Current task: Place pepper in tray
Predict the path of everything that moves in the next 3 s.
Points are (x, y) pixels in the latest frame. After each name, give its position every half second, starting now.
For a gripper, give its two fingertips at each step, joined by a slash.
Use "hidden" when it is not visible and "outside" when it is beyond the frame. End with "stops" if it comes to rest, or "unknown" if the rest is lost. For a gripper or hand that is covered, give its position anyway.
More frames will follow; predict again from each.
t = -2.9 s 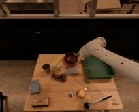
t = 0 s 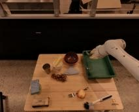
small green pepper: (89, 54) (90, 55) (92, 56) (93, 57) (94, 58) (96, 59) (96, 59)
robot's right gripper: (91, 54)/(91, 53) (93, 56)/(93, 55) (94, 57)/(94, 56) (95, 58)/(95, 57) (96, 59)/(96, 58) (98, 59)/(98, 58) (98, 61)/(97, 55)

